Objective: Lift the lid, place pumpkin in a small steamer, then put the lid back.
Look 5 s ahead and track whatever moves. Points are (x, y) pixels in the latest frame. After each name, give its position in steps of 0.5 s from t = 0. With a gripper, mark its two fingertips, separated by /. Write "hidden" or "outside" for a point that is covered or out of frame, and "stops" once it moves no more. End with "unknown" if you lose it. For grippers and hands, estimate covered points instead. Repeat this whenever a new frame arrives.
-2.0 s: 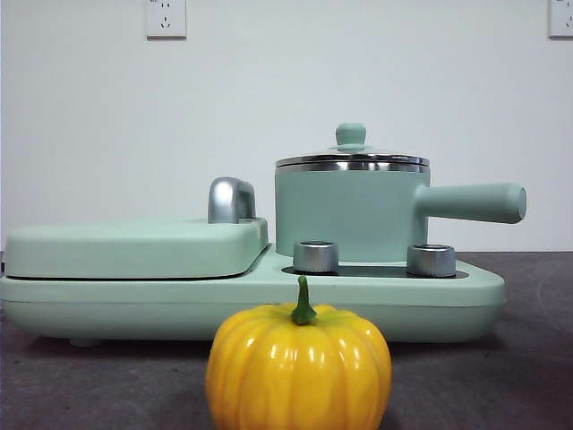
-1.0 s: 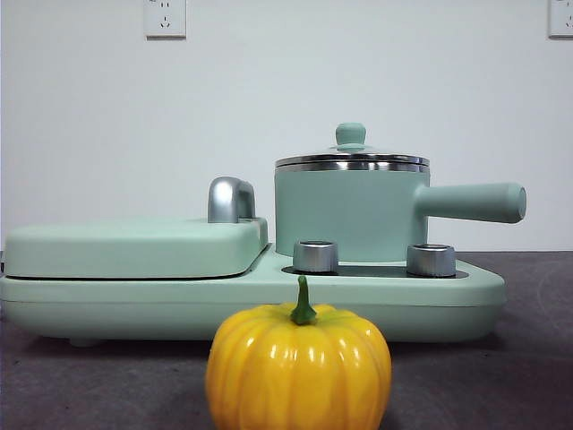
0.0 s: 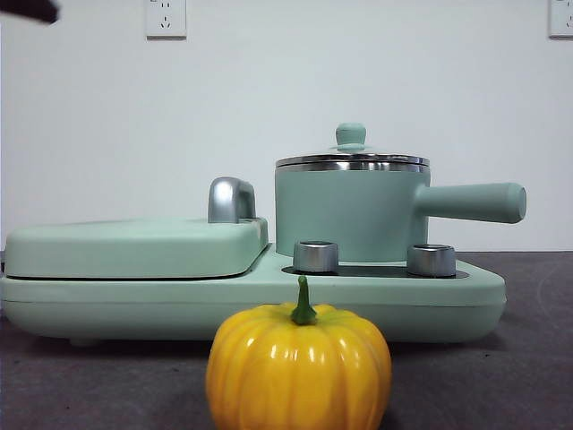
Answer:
glass lid with green knob: (352, 153) (352, 153) (352, 153) (352, 153) (352, 153) (352, 153) (352, 153) (352, 153) (354, 153) (355, 152) (358, 131)
left gripper: (56, 18)/(76, 0) outside outside (158, 56)/(199, 0) (245, 86)/(295, 19) (315, 111)/(372, 82) (324, 139)/(381, 124) (328, 148)/(383, 139) (338, 145)/(368, 142) (341, 145)/(366, 142) (343, 119)/(369, 114)

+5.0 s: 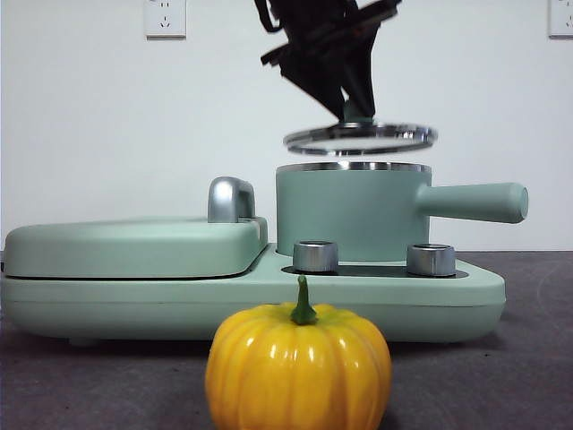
glass lid with green knob: (360, 133) (306, 84) (209, 82) (162, 90) (159, 90) stops
yellow pumpkin: (298, 369) (298, 369) (298, 369) (298, 369) (294, 371) (297, 272) (317, 49) (371, 101) (357, 164) (369, 180) hidden
left gripper: (346, 121)/(371, 116) (292, 68)/(316, 64) (197, 66)/(221, 66) (150, 73)/(176, 74) stops
right gripper: outside outside (337, 83)/(432, 148) (216, 278)/(365, 294) (203, 388)/(360, 359) (224, 304)/(363, 284) (264, 48)/(367, 75) (332, 109)/(409, 116) (323, 179)/(384, 172) (330, 194)/(393, 190) (321, 206)/(391, 205)

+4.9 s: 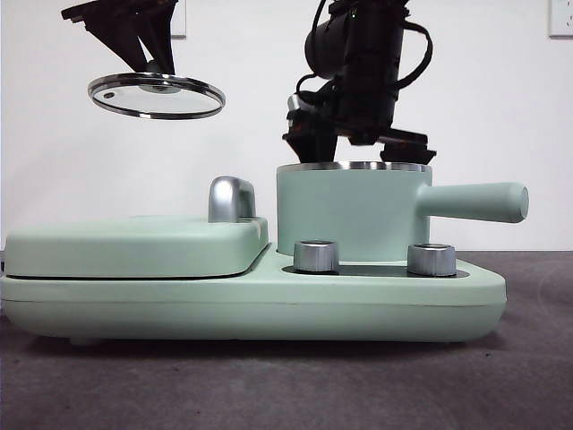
glass lid with green knob: (157, 93) (173, 92) (226, 88) (342, 105) (358, 146) (353, 150) stops
left gripper: (144, 73)/(171, 75) (160, 70)/(186, 72) (212, 65)/(238, 65) (324, 87)/(352, 85) (343, 138)/(369, 135) (338, 142)/(364, 139) (340, 145)/(365, 142) (338, 146)/(364, 143) (288, 73)/(353, 50) outside outside

